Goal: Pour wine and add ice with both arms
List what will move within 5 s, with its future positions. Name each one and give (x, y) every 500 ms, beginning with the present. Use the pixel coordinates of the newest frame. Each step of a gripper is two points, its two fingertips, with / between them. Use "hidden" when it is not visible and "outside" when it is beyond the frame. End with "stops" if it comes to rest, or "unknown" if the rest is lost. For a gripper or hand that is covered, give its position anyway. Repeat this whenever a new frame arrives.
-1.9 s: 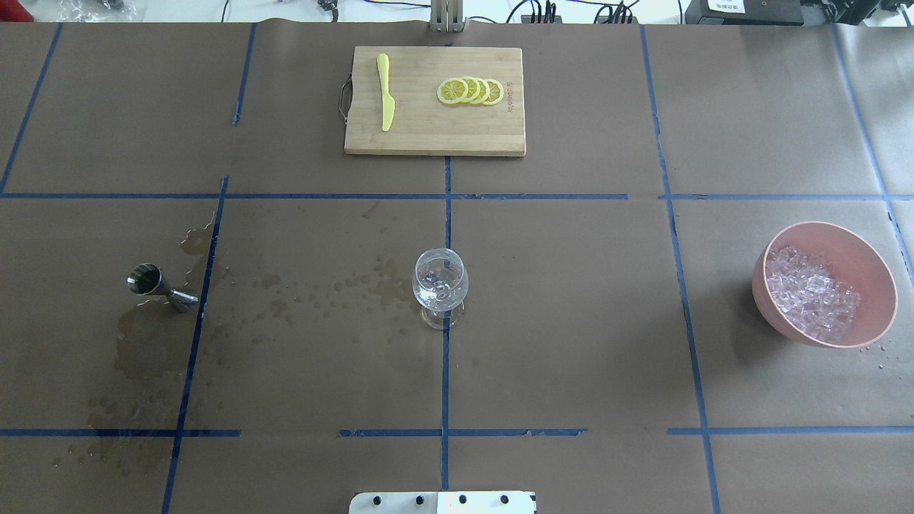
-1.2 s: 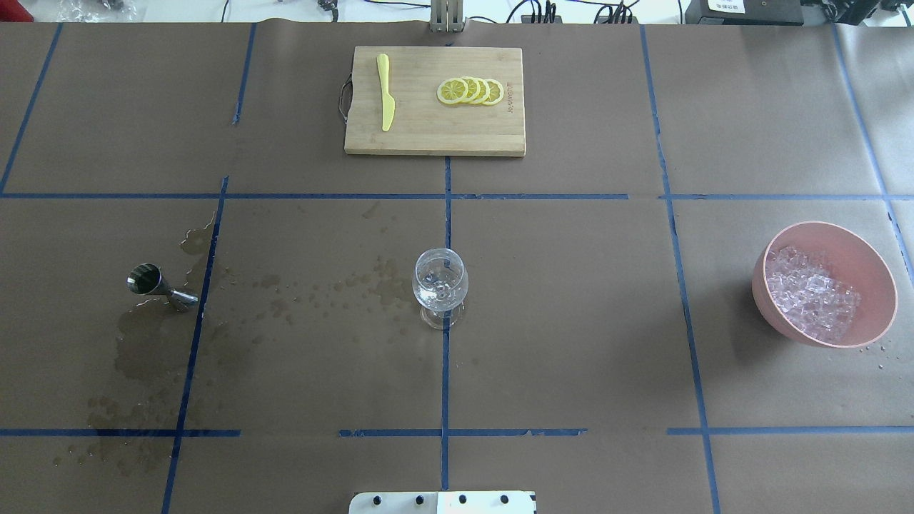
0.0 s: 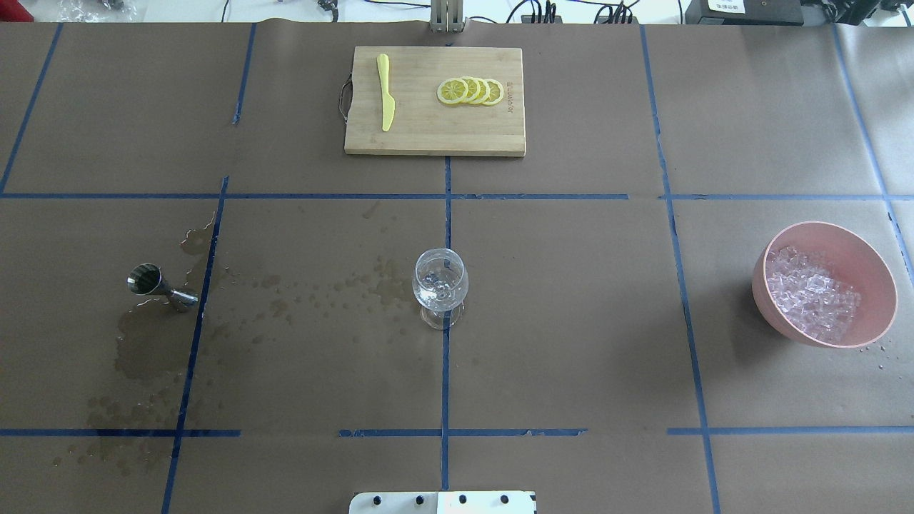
robot's left gripper: outside outside/(21, 207) outside/(46, 234) (55, 310)/(119, 295) (84, 344)/(143, 327) (90, 337)/(147, 325) (122, 326)/(178, 317) (137, 313)/(192, 307) (135, 301)/(192, 296) (130, 290)/(185, 284) (144, 286)/(188, 281)

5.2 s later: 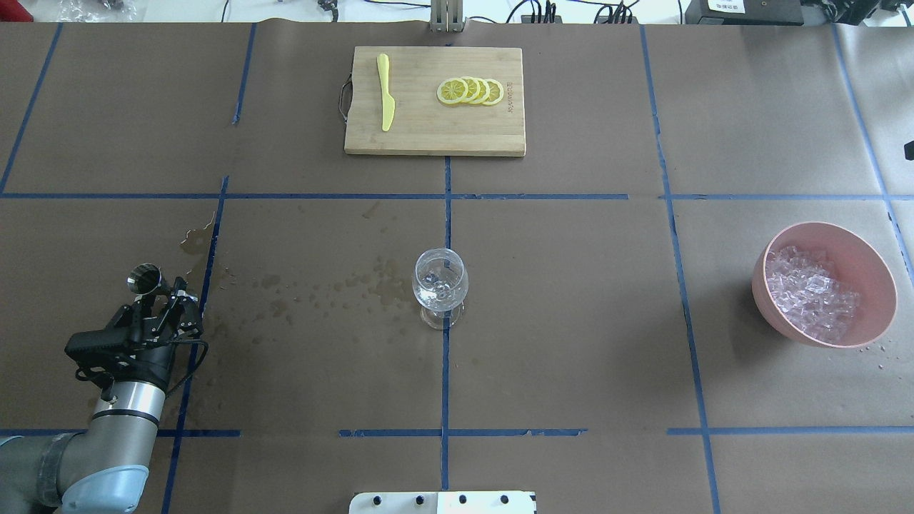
steel jigger: (161, 287) (159, 279) (157, 257) (160, 231) (181, 209) (213, 196) (255, 195) (309, 205) (357, 240) (378, 249) (385, 253)
robot's left gripper: (153, 283)/(183, 280) (164, 277)/(177, 276) (167, 256)/(180, 255) (159, 225)/(173, 224) (183, 209)/(198, 210) (216, 193)/(232, 194) (255, 184)/(271, 187) (310, 204)/(326, 208) (350, 236)/(365, 241) (370, 242)/(384, 250) (376, 242)/(388, 250)
robot's right gripper: (907, 154)/outside (894, 158)/outside (847, 164)/(904, 178) (788, 192)/(843, 205) (792, 219)/(846, 231) (814, 240)/(870, 254) (822, 253)/(878, 272) (821, 258)/(877, 278) (818, 259)/(874, 278) stops

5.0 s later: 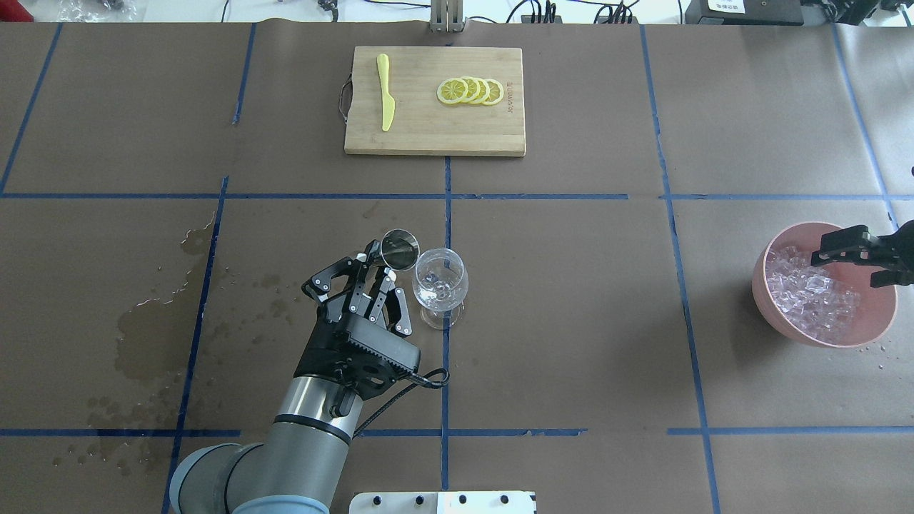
steel jigger: (386, 253) (380, 250) (375, 248) (369, 244) (362, 238) (370, 241) (378, 237) (378, 236) (374, 231) (368, 226) (375, 223)
robot's left gripper: (375, 243)/(388, 251) (372, 235)/(383, 244) (368, 231)/(377, 240) (364, 225)/(371, 234) (356, 219)/(362, 228) (370, 222)/(374, 231) (375, 219)/(378, 227) (376, 217)/(377, 225) (371, 212)/(375, 221) (360, 205)/(368, 214) (370, 206)/(382, 215)

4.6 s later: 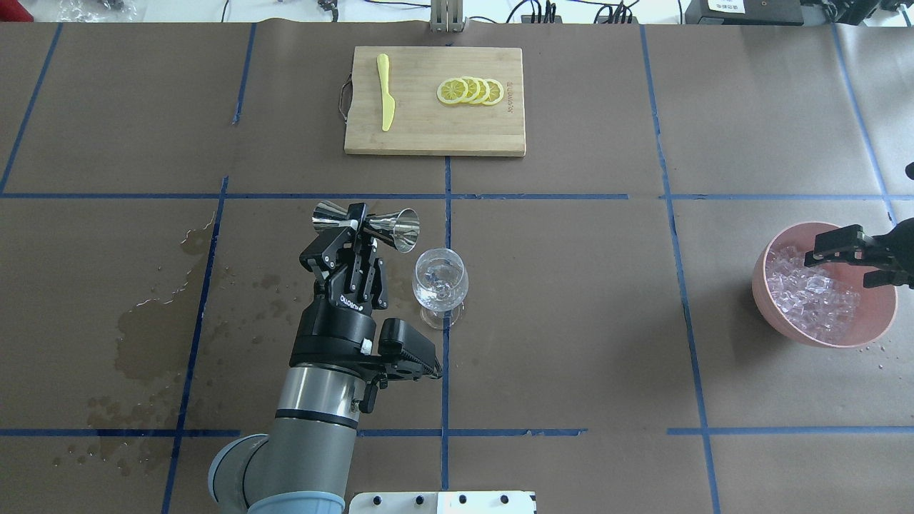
steel jigger: (367, 226) (376, 223) (379, 210) (337, 191) (294, 192) (258, 201) (243, 205) (234, 212) (225, 218) (217, 225) (188, 236)
clear ice cube: (815, 283) (815, 283) (815, 283) (815, 283) (815, 283) (815, 283) (815, 283) (816, 282) (816, 281) (817, 280) (824, 258)
robot's left gripper: (361, 205)/(369, 214) (370, 206)/(382, 214) (370, 203)/(385, 211) (335, 185)/(349, 192) (293, 194)/(307, 200) (265, 202)/(279, 207) (250, 206)/(264, 211) (235, 212)/(248, 217) (225, 217)/(239, 223) (225, 225)/(238, 229) (207, 235)/(220, 238)
robot's right gripper: (808, 261)/(863, 280) (808, 261)/(863, 280) (808, 261)/(864, 280) (807, 268)/(864, 284) (807, 274)/(865, 289) (803, 282)/(852, 294) (800, 282)/(841, 293) (805, 285)/(833, 292) (809, 289)/(825, 292) (816, 279)/(832, 283) (836, 251)/(851, 256)

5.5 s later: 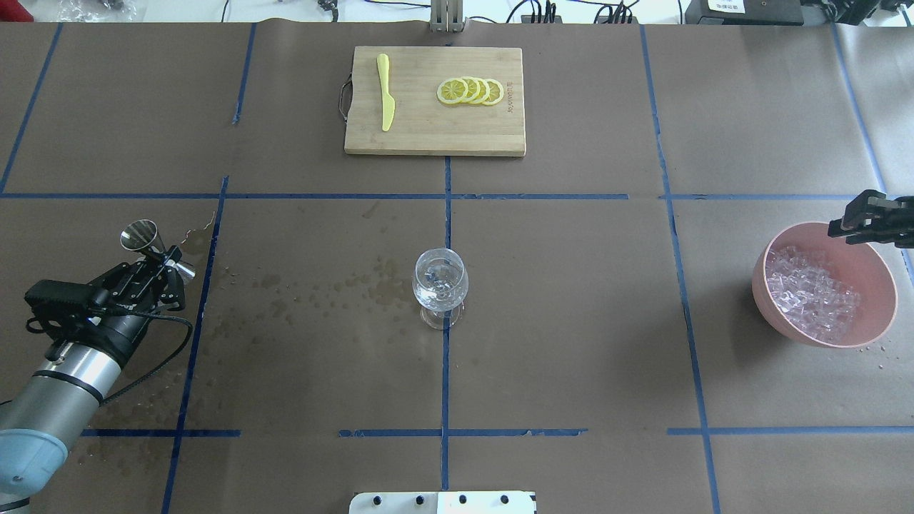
steel jigger: (156, 248) (153, 258) (153, 266) (156, 270) (160, 276) (163, 279) stops
clear ice cube: (833, 233) (822, 223) (814, 214) (811, 211) (811, 211) (811, 211) (810, 210) (807, 206) (796, 196) (737, 185) (655, 184)
robot's left gripper: (166, 247)/(178, 249) (161, 260)/(173, 261) (162, 266)/(174, 267) (165, 270)/(177, 271) (169, 274)/(181, 275) (166, 274)/(184, 276) (156, 274)/(190, 278) (150, 285)/(202, 292) (134, 307)/(185, 317) (126, 339)/(177, 353) (123, 377)/(177, 395)
robot's right gripper: (831, 230)/(846, 236) (819, 219)/(833, 225) (812, 211)/(826, 216) (809, 208)/(823, 213) (809, 208)/(823, 213) (809, 208)/(823, 213) (809, 207)/(822, 212) (808, 206)/(821, 211) (793, 195)/(806, 200) (741, 176)/(753, 182) (651, 185)/(664, 191)

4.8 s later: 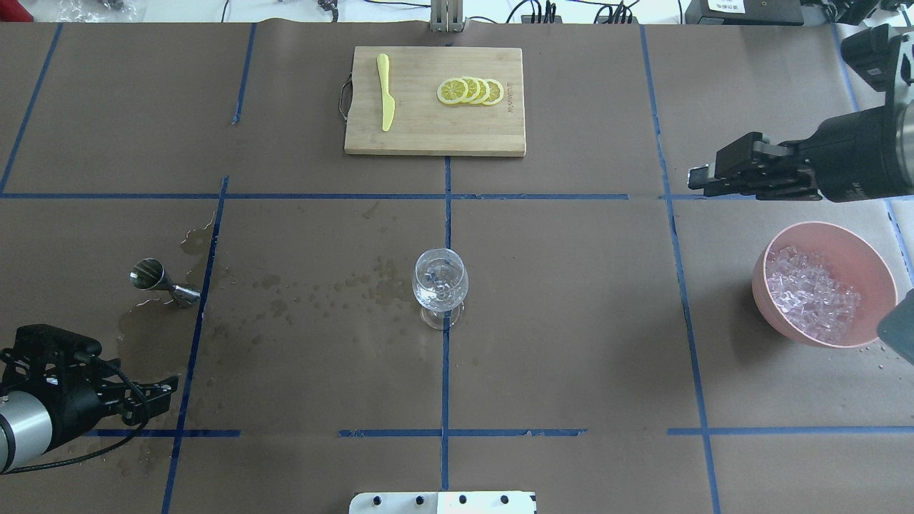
clear ice cube: (691, 181) (584, 190) (493, 215) (449, 240) (438, 254) (427, 269) (439, 283) stops
robot's left gripper: (123, 365)/(176, 382) (114, 387)/(168, 405) (92, 363)/(145, 384) (78, 350)/(129, 372) (78, 350)/(129, 372) (73, 330)/(126, 353) (65, 251)/(125, 273) (43, 129)/(113, 158) (3, 64)/(74, 84) outside/(15, 52) outside
robot's right gripper: (683, 181)/(696, 187) (581, 191)/(594, 197) (484, 213)/(500, 218) (442, 251)/(458, 254) (433, 269)/(450, 272) (427, 268)/(453, 273) (412, 263)/(474, 276) (437, 252)/(501, 267) (512, 172)/(576, 185) (620, 131)/(683, 130) (754, 120)/(816, 107)

